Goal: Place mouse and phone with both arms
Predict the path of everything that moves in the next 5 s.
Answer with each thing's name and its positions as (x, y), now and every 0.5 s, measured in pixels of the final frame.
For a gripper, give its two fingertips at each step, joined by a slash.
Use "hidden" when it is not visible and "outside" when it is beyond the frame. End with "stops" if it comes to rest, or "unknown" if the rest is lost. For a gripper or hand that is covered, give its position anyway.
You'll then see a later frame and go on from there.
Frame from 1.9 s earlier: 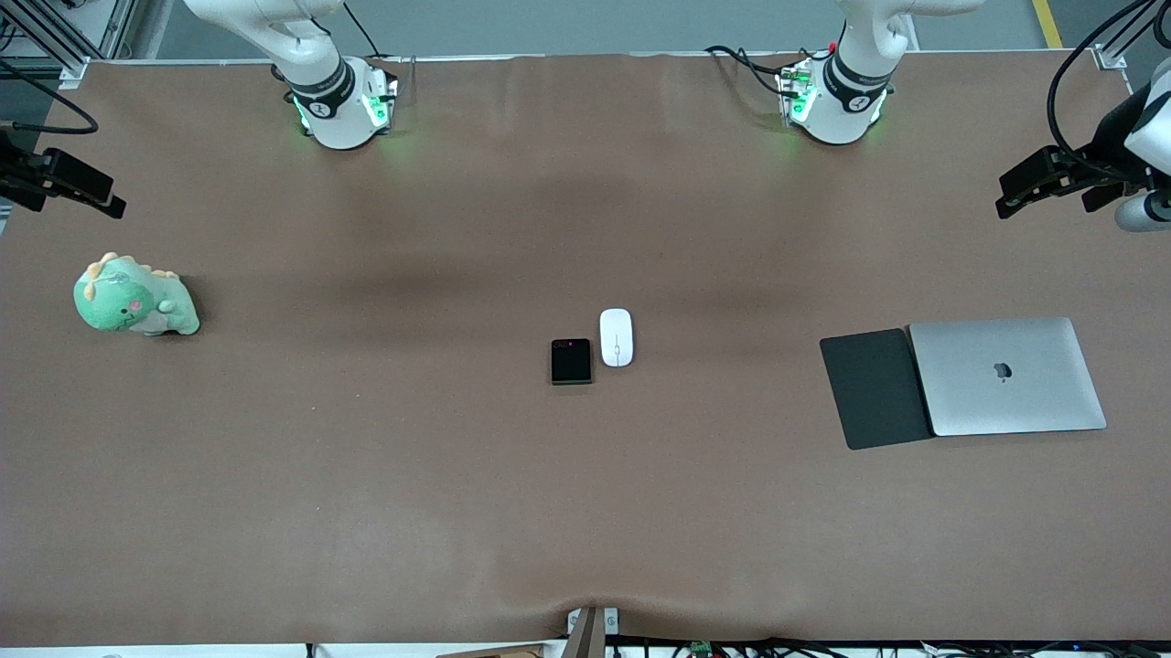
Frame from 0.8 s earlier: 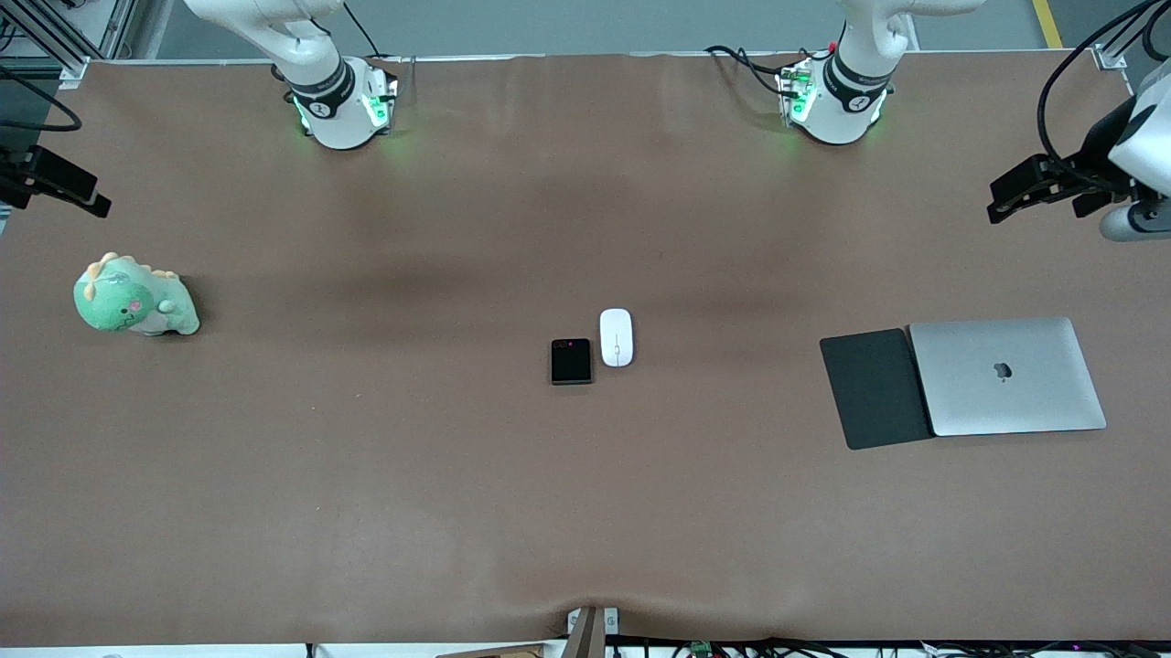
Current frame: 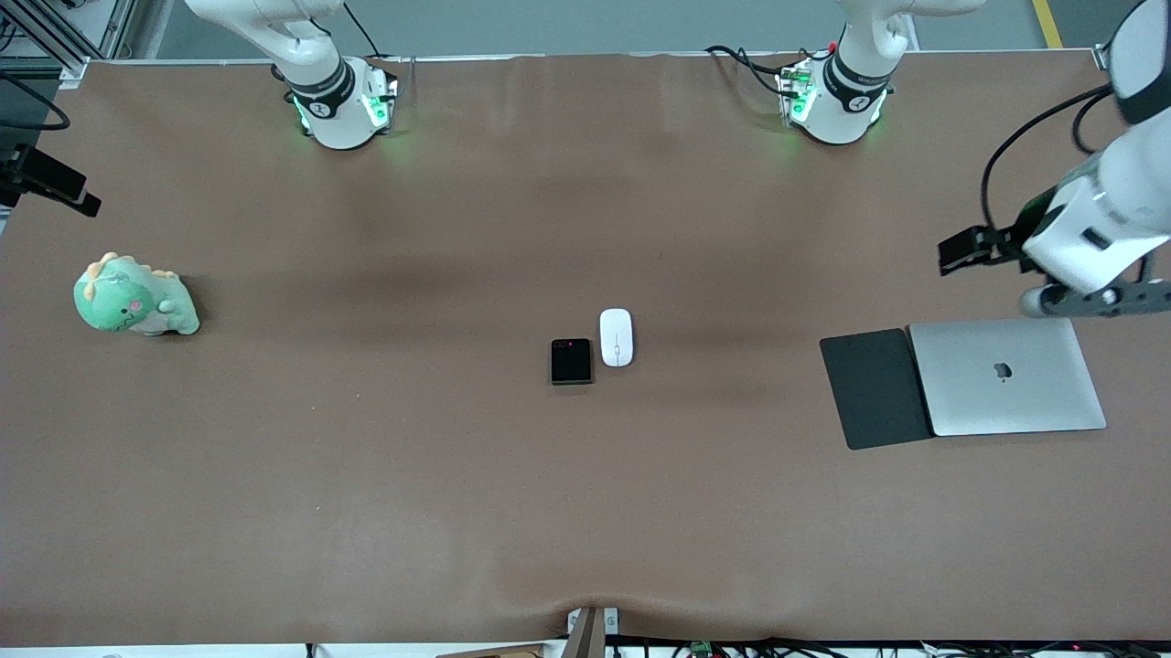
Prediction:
white computer mouse: (617, 336) (617, 336) (617, 336) (617, 336) hidden hidden hidden hidden hidden hidden (759, 375)
robot's left gripper: (944, 269)/(1018, 266) (839, 319)/(903, 323) (742, 331)/(802, 332) (663, 341)/(717, 333) (599, 341)/(648, 335) (597, 344)/(642, 340) (594, 342)/(637, 339) (600, 342)/(632, 340) (601, 347)/(630, 345) (641, 373)/(673, 368) (727, 386)/(763, 382)
robot's right gripper: (23, 201)/(97, 210) (24, 202)/(98, 210) (70, 229)/(142, 234) (172, 278)/(238, 276) (223, 300)/(284, 298) (312, 332)/(369, 336) (356, 324)/(408, 332) (366, 337)/(417, 346) (364, 345)/(414, 354) (395, 337)/(445, 340) (456, 351)/(508, 351)

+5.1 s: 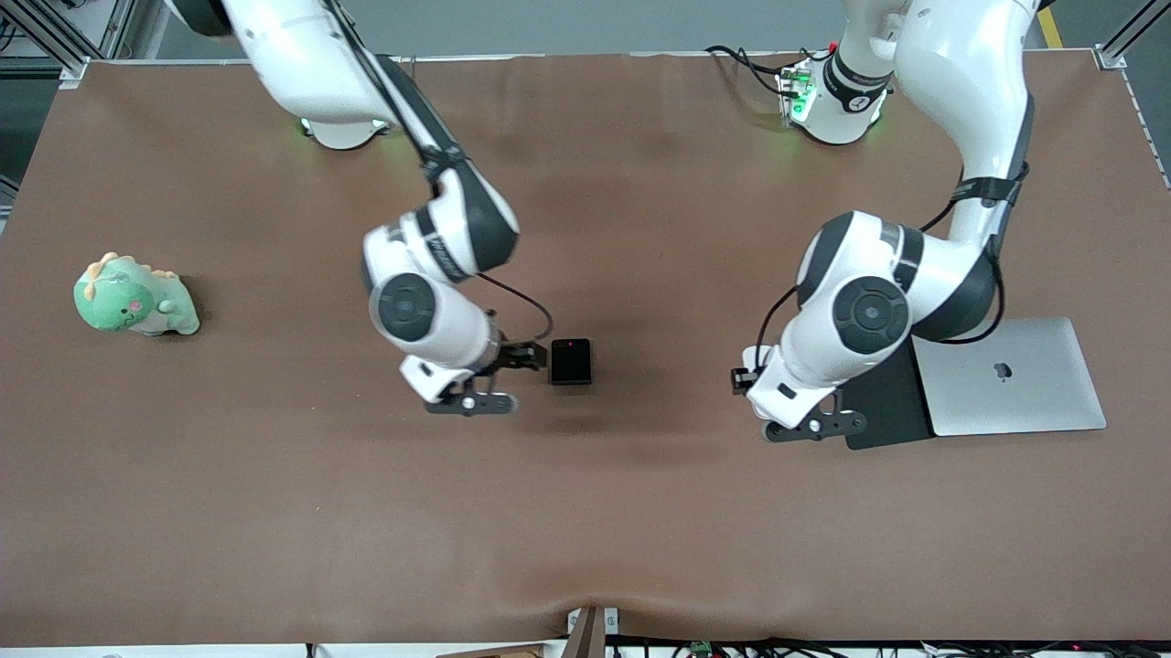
white computer mouse: (759, 375) (838, 386) (892, 386) (917, 383) (926, 380) (930, 375) (927, 373) (904, 379) (892, 388) (883, 399) (882, 400)
small black phone: (571, 362) (571, 362) (571, 362) (571, 362) (548, 368) (494, 384) (420, 392) (296, 382) (262, 361) (230, 347) (225, 345)
robot's left gripper: (746, 390)/(783, 386) (821, 401)/(858, 399) (886, 399)/(924, 398) (907, 396)/(943, 394) (919, 391)/(954, 388) (921, 386)/(955, 383) (919, 380)/(952, 376) (890, 386)/(922, 384) (878, 394)/(910, 393) (869, 404)/(900, 403) (863, 406)/(909, 405)
robot's right gripper: (483, 365)/(535, 365) (535, 390)/(584, 387) (551, 381)/(598, 379) (548, 379)/(595, 377) (547, 378)/(588, 377) (528, 389)/(567, 393) (383, 413)/(426, 415) (266, 402)/(307, 399) (243, 377)/(281, 375) (204, 363)/(242, 362) (196, 359)/(241, 357)

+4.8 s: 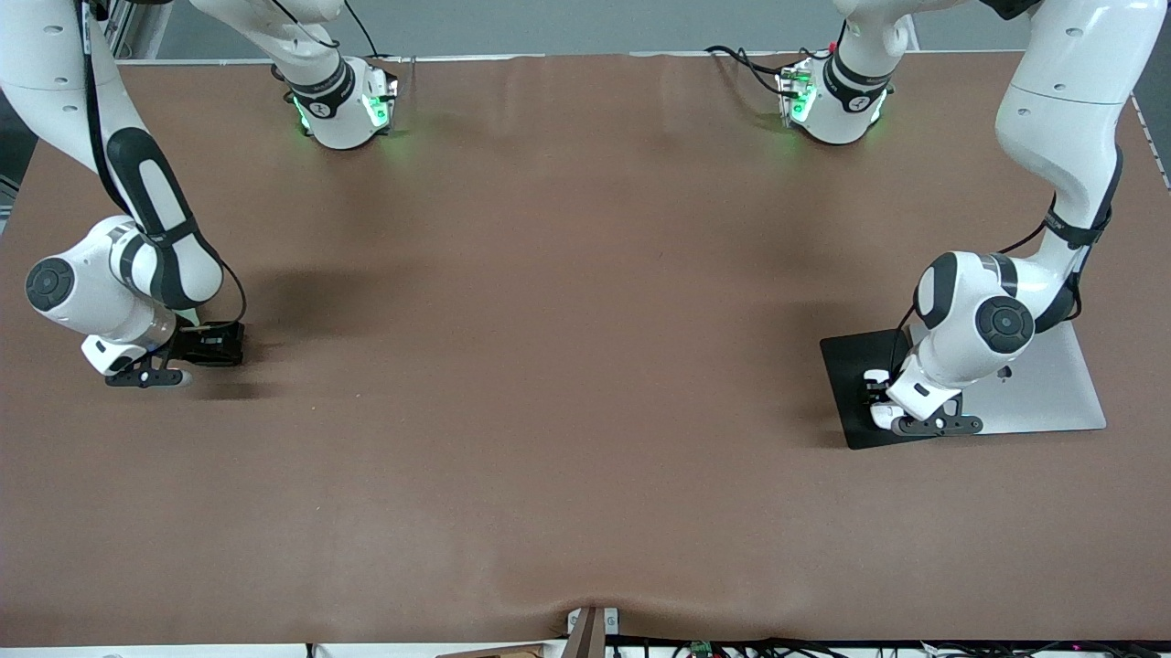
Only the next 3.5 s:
robot's left gripper: (867, 405)/(900, 405) (860, 411)/(910, 412) (916, 399)/(978, 398) (983, 358)/(1057, 352) (992, 266)/(1075, 259) (975, 230)/(1058, 224) (990, 207)/(1071, 201) (981, 205)/(1062, 200)
robot's right gripper: (199, 359)/(236, 358) (200, 372)/(246, 368) (225, 385)/(276, 382) (191, 336)/(246, 335) (122, 292)/(187, 291) (123, 251)/(189, 253) (121, 239)/(188, 240) (100, 236)/(170, 238)

